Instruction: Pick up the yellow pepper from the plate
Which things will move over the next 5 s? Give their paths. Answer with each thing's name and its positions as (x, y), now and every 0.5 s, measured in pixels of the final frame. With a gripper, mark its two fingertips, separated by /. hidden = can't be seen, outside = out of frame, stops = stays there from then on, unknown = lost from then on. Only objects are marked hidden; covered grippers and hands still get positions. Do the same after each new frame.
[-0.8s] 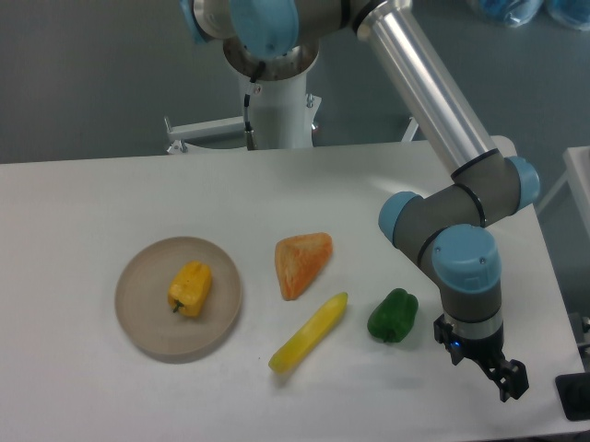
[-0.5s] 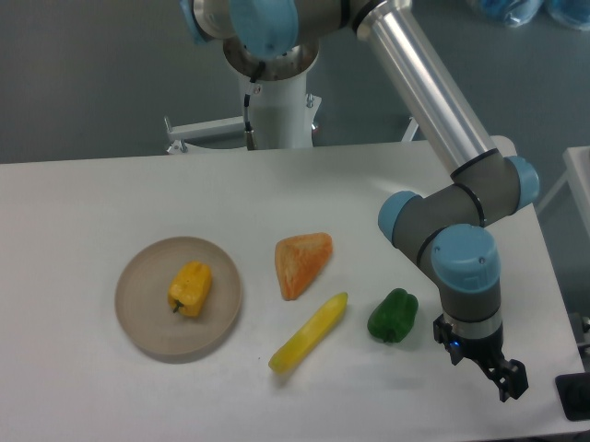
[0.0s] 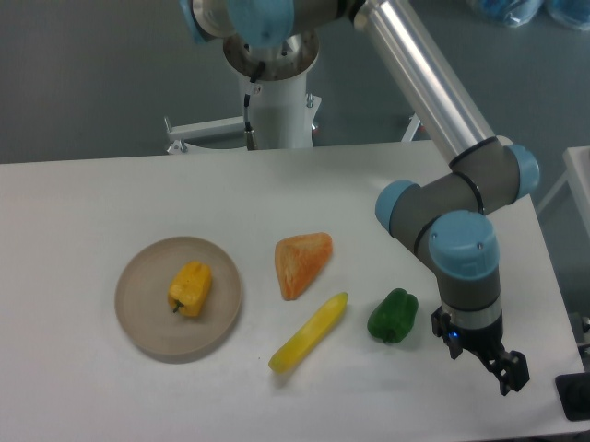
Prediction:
yellow bell pepper: (190, 288) (190, 288) (190, 288) (190, 288) (190, 288) (190, 288) (190, 288) (190, 288) (191, 291) (192, 295) (279, 289)
gripper: (509, 393)/(460, 358) (483, 346)/(434, 315) (393, 279)/(344, 257) (280, 272)/(231, 257) (224, 286)/(178, 269) (216, 286)/(172, 267) (212, 286)/(170, 267) (212, 288)/(170, 269) (201, 288)/(181, 279) (199, 289)/(182, 281) (290, 285)/(271, 277)

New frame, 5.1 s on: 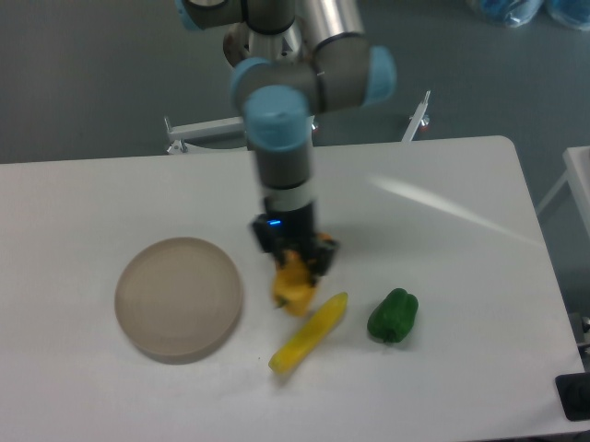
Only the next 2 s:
yellow bell pepper: (294, 287) (391, 279) (396, 280) (401, 282) (404, 283)
gripper: (306, 281)/(287, 274) (409, 272)/(388, 264) (416, 276)/(395, 268) (416, 278)/(395, 270) unknown

